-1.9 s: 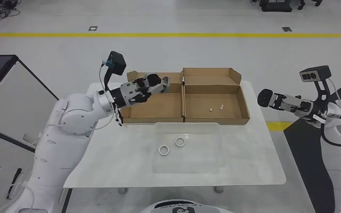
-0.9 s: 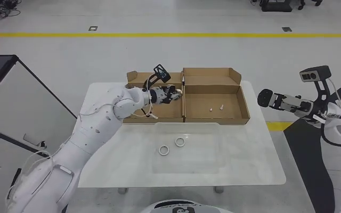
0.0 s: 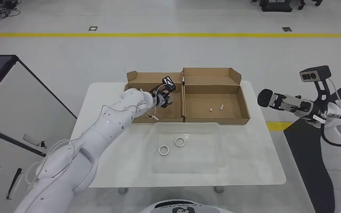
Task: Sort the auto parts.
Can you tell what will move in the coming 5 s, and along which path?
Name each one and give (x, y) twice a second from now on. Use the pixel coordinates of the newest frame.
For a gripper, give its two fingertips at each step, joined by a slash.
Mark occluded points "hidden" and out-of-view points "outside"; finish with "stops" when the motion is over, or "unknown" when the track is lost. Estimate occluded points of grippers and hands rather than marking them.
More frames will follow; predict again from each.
robot's left gripper: (167, 96)/(170, 100) (166, 100)/(168, 105) (162, 91)/(171, 108) (166, 82)/(175, 107) (177, 103)/(184, 136) (191, 124)/(197, 159) (188, 129)/(197, 162) (184, 128)/(191, 159) (184, 136)/(186, 151) (182, 134)/(184, 147) (180, 133)/(182, 145)

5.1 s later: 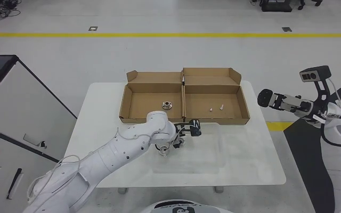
white ring: (180, 142) (179, 144) (180, 146) (180, 147) (180, 147) (181, 149) (186, 140) (193, 128) (189, 116) (164, 107) (116, 105)
robot's left gripper: (180, 134)/(181, 146) (180, 139)/(181, 151) (180, 136)/(181, 146) (178, 137)/(179, 147) (178, 138)/(179, 148) (179, 144)/(179, 144) (191, 147)/(191, 148) (197, 122)/(197, 123) (192, 110)/(192, 111) (169, 98)/(169, 99) (128, 93)/(127, 94)

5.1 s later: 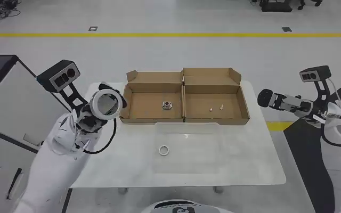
white ring: (106, 104) (90, 107) (75, 110) (68, 111) (101, 116) (71, 102) (84, 98) (115, 95) (157, 72) (161, 92) (159, 95)
robot's left gripper: (117, 93)/(116, 94) (119, 98)/(119, 99) (117, 105)/(117, 106) (80, 99)/(79, 100) (110, 105)/(110, 105) (83, 91)/(82, 92) (80, 89)/(80, 89) (122, 87)/(122, 88) (159, 69)/(160, 70) (159, 90)/(159, 90) (156, 93)/(157, 93)

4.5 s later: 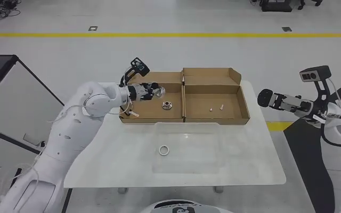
white ring: (161, 92) (159, 95) (157, 99) (155, 103) (154, 104) (154, 104) hidden hidden hidden hidden (154, 104)
robot's left gripper: (159, 90)/(159, 90) (156, 93)/(157, 93) (155, 97)/(155, 97) (152, 100)/(152, 101) (148, 95)/(156, 105) (149, 81)/(163, 102) (158, 92)/(166, 119) (168, 109)/(171, 141) (171, 120)/(170, 152) (168, 132)/(167, 157) (167, 139)/(166, 156)

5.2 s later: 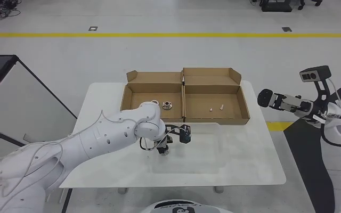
white ring: (164, 150) (164, 150) (164, 150) (164, 150) (172, 145) (180, 140) (184, 133) (184, 124) (167, 115) (122, 106) (100, 100)
robot's left gripper: (167, 141)/(166, 156) (166, 140)/(166, 154) (164, 140)/(164, 151) (165, 142)/(164, 153) (166, 147)/(166, 147) (181, 138)/(181, 138) (185, 123)/(185, 124) (189, 107)/(190, 108) (180, 108)/(180, 108) (140, 103)/(139, 104) (120, 97)/(119, 98)

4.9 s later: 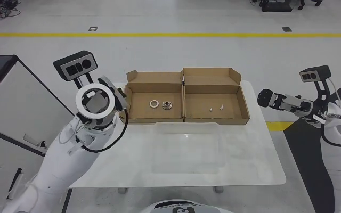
white ring: (95, 101) (122, 98) (110, 97) (118, 95) (115, 102) (104, 103) (121, 97) (137, 91) (149, 88) (143, 99) (143, 104)
robot's left gripper: (111, 92)/(110, 92) (150, 91)/(150, 91) (108, 84)/(106, 84) (130, 87)/(129, 87) (127, 92)/(126, 93) (118, 93)/(117, 94) (155, 80)/(155, 81) (160, 64)/(160, 64) (145, 86)/(145, 86) (140, 99)/(140, 99) (142, 103)/(142, 103)

